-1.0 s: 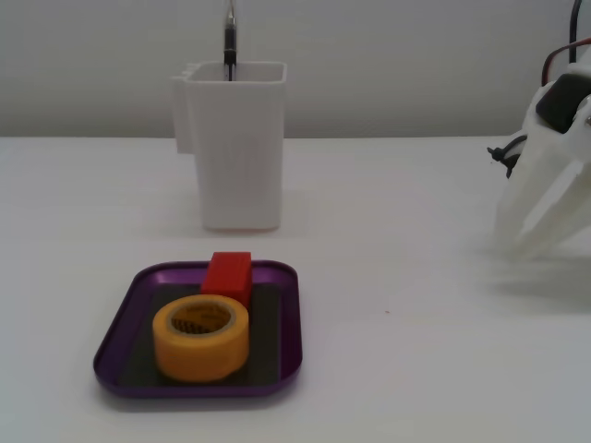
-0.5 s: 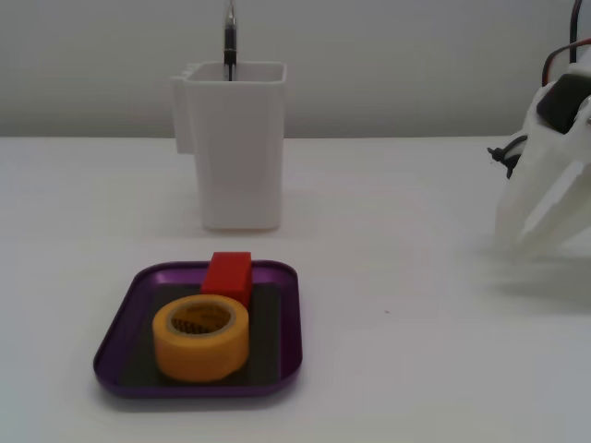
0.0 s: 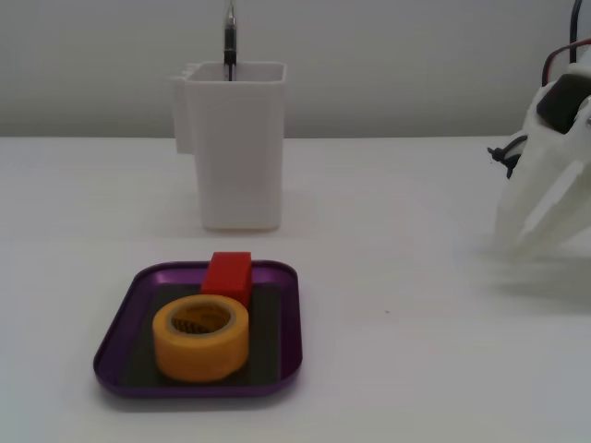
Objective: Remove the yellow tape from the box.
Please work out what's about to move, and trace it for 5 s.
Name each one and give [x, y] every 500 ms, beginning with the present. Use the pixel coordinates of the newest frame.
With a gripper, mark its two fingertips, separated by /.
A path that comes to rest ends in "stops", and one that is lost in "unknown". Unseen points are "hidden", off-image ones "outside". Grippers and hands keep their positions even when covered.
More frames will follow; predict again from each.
yellow tape roll: [200, 338] [200, 338] [200, 338] [200, 338] [200, 338] [200, 338] [204, 336] [212, 333] [220, 329] [215, 315] [238, 172]
white robot gripper: [501, 248]/[513, 259] [501, 248]/[513, 259] [498, 248]/[511, 259] [485, 231]/[503, 242] [461, 194]/[483, 204] [334, 218]/[404, 231] [246, 261]/[327, 276] [247, 283]/[308, 296] [247, 305]/[289, 316] [238, 307]/[269, 319] [262, 158]/[295, 178]

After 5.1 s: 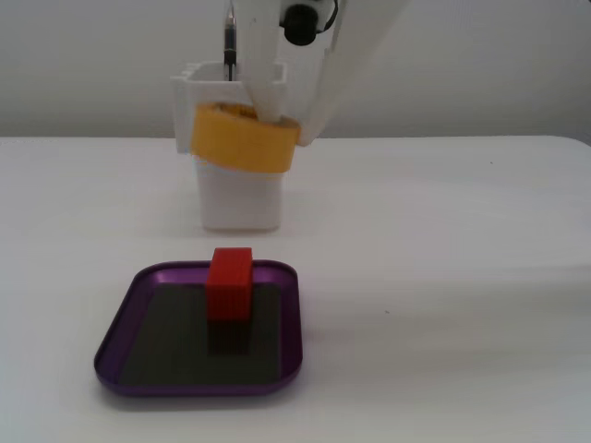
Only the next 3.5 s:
yellow tape roll: [245, 138] [382, 189] [408, 250] [416, 272] stops
white robot gripper: [270, 123]/[303, 144] [403, 177]/[434, 186] [420, 243]/[453, 254] [431, 256]/[460, 263] [432, 186]/[479, 201] [437, 121]/[509, 154] [465, 201]/[527, 239] [465, 232]/[529, 265]

